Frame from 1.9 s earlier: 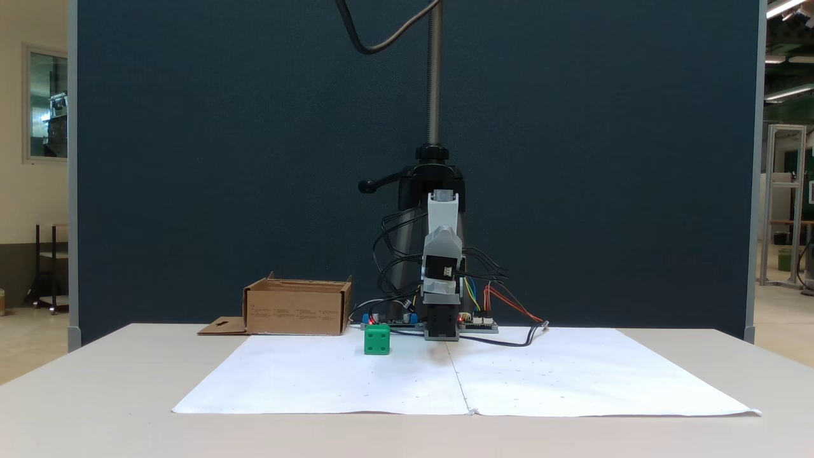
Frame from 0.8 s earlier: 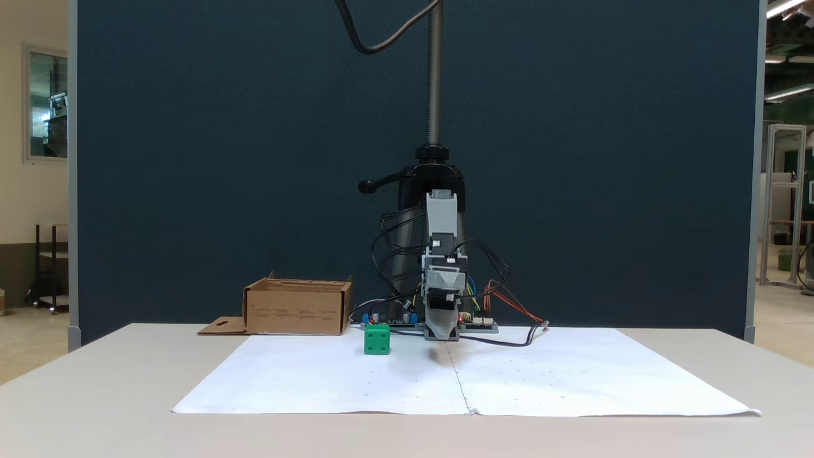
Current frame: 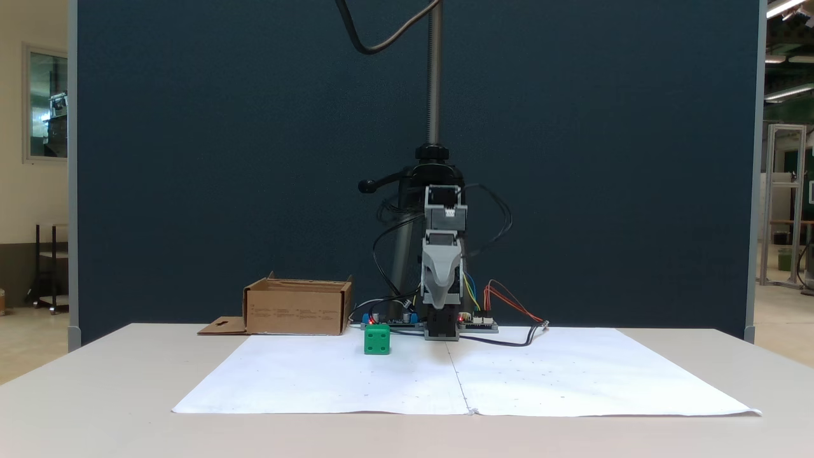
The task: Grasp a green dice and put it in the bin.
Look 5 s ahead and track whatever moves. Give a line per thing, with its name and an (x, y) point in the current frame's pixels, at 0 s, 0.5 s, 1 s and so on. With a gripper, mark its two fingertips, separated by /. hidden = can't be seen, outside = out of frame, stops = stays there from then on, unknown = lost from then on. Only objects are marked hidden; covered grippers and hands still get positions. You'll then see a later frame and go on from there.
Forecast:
grey robot gripper: (438, 305)/(439, 307) (416, 260)/(420, 281) (406, 270)/(411, 285) (389, 270)/(399, 281) (381, 275)/(391, 281) (382, 282)/(392, 286) (384, 290)/(393, 292) (386, 295)/(394, 296) (389, 299)/(396, 300) (392, 308)/(398, 308) (380, 313)/(388, 314)

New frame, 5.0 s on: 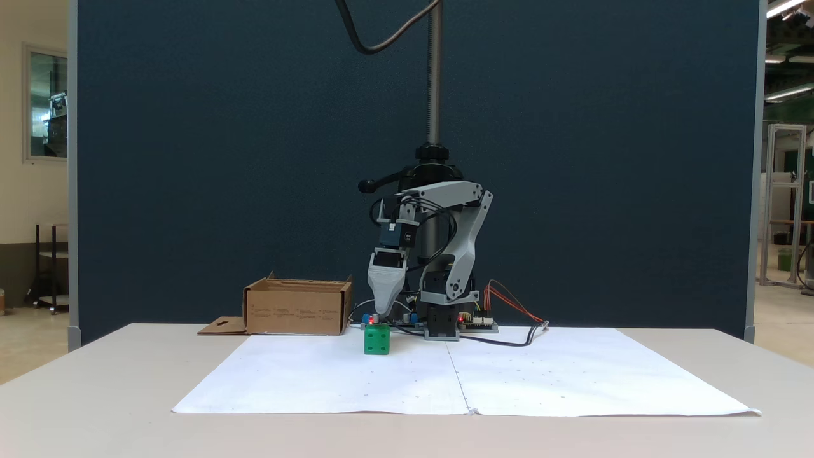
green dice: (376, 340) (376, 340) (376, 340) (376, 340) (376, 340) (376, 340) (377, 339) (378, 338) (371, 323) (333, 259) (308, 246)
grey robot gripper: (380, 313)/(388, 314) (373, 324)/(382, 326) (370, 328)/(380, 329) (370, 333)/(380, 334) (369, 340)/(380, 340) (369, 346)/(381, 344) (369, 352)/(382, 346) (368, 352)/(382, 346) (357, 336)/(375, 331) (311, 264)/(338, 269) (286, 246)/(315, 259)

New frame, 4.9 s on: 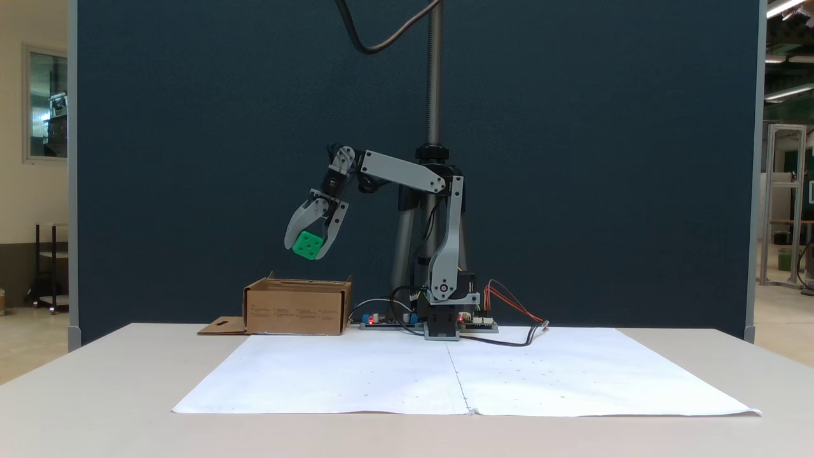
grey robot gripper: (287, 248)/(317, 260) (279, 240)/(310, 257) (270, 231)/(304, 255) (261, 223)/(298, 253) (352, 193)/(370, 240) (411, 209)/(416, 263) (424, 228)/(426, 277) (431, 240)/(431, 282) (439, 240)/(438, 277) (445, 229)/(444, 268) (452, 211)/(452, 257)

